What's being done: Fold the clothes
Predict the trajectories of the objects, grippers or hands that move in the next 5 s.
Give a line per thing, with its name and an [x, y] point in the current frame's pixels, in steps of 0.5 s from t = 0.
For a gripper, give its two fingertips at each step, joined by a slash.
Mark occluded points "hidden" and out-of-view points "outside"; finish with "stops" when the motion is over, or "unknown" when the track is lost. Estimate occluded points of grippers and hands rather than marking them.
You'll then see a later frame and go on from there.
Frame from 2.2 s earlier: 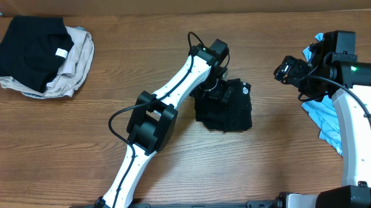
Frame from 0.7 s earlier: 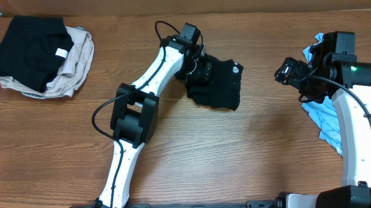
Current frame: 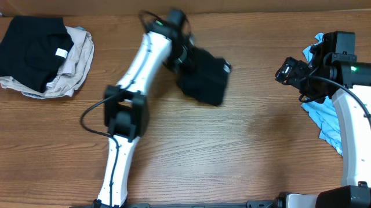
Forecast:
folded black garment with white logo: [203, 76] [132, 22] [83, 30] [34, 38] [30, 48] [32, 54] stops
robot's left gripper: [195, 71]/[196, 71] [119, 5]/[119, 4] [28, 5]/[28, 4] [15, 12]/[15, 11] [8, 79]/[21, 53] [17, 49]/[37, 25] [81, 12]/outside [91, 12]/[123, 1] stops
robot's right gripper: [277, 75]/[303, 89] [277, 75]/[303, 89] [277, 77]/[303, 92] [277, 78]/[303, 92] [277, 77]/[303, 92] [275, 76]/[303, 88] [304, 83]/[340, 92] [303, 100]/[340, 109] [306, 100]/[343, 110] [312, 96]/[350, 106] [285, 100]/[323, 97]

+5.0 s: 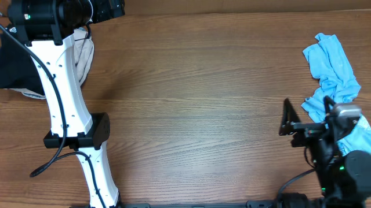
robot's left gripper: [91, 12]/[123, 1] [91, 12]/[123, 1] [91, 12]/[123, 1] [91, 12]/[123, 1] [91, 12]/[123, 1] [91, 12]/[123, 1] [88, 9]/outside [88, 51]/[123, 50] [90, 106]/[125, 108] [99, 119]/[131, 121] [99, 123]/[130, 123]
robot's right gripper: [288, 100]/[325, 97] [263, 117]/[295, 110] [256, 122]/[285, 115] stops

